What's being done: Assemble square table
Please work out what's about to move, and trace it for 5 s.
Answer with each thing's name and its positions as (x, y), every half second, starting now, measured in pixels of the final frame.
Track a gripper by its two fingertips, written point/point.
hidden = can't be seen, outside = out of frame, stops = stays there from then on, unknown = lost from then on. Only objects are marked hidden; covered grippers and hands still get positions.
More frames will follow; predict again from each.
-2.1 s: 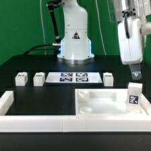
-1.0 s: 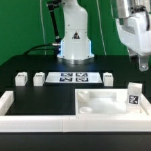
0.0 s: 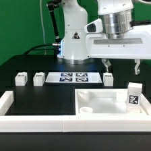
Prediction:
white table leg with markers: (108, 79) (108, 79) (108, 79) (108, 79) (108, 79) (108, 79) (108, 79) (109, 79) (106, 72) (100, 59) (96, 52)
gripper: (114, 72)/(134, 73) (112, 75)/(135, 73) (111, 77)/(132, 74) (103, 82)/(123, 81) (100, 77)/(120, 77) (100, 78)/(120, 79) (101, 79)/(119, 80) (105, 79)/(113, 80) (105, 79)/(113, 79) (94, 59)/(103, 59) (92, 53)/(102, 53)

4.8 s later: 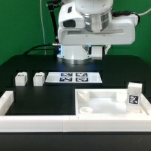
white table leg with markers: (97, 52) (96, 53) (87, 56) (83, 59) (84, 79) (84, 84) (84, 89) (84, 95) (84, 95) (84, 95) (87, 95)
gripper: (92, 53)/(102, 53) (90, 53)/(100, 52) (80, 54)/(93, 53) (77, 56)/(90, 56) (79, 76)/(91, 76) (83, 90)/(96, 90) (82, 93)/(94, 94) (76, 93)/(100, 95) (74, 93)/(102, 95) (73, 82)/(101, 82) (75, 84)/(104, 81)

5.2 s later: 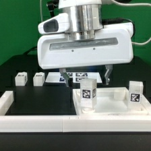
white square tabletop: (108, 102) (108, 102) (109, 102) (111, 102) (112, 103) stops
gripper: (73, 86)/(102, 84) (73, 87)/(101, 85) (74, 89)/(102, 87) (81, 88)/(93, 89) (83, 88)/(90, 90) (85, 88)/(87, 91) (84, 90)/(103, 95) (78, 91)/(106, 93) (86, 92)/(98, 93) (87, 92)/(95, 95) (86, 92)/(92, 96)

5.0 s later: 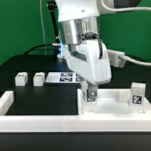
gripper: (86, 92)/(92, 96) (80, 93)/(103, 96) (79, 94)/(104, 94) (85, 94)/(97, 95) (86, 94)/(90, 97) (84, 93)/(94, 97) (75, 93)/(99, 96) (76, 91)/(99, 91) (82, 91)/(93, 92) (86, 90)/(86, 94) (88, 90)/(96, 96)

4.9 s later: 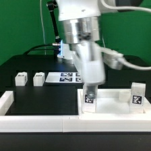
gripper: (86, 90)/(89, 96) (84, 91)/(103, 96) (79, 92)/(100, 94) (83, 92)/(93, 94) (87, 92)/(88, 96) (89, 92)/(87, 96) (90, 89)/(101, 97) (79, 93)/(104, 97) (80, 95)/(101, 98) (86, 95)/(94, 98) (88, 94)/(88, 98)

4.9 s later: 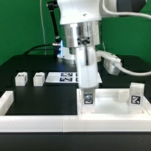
gripper: (87, 94)/(89, 98) (91, 94)/(88, 99) (93, 92)/(85, 100) (95, 81)/(91, 91) (94, 81)/(92, 90) (98, 75)/(107, 81) (89, 78)/(111, 80) (72, 85)/(98, 85) (65, 95)/(90, 95) (68, 105)/(89, 104) (76, 104)/(80, 104)

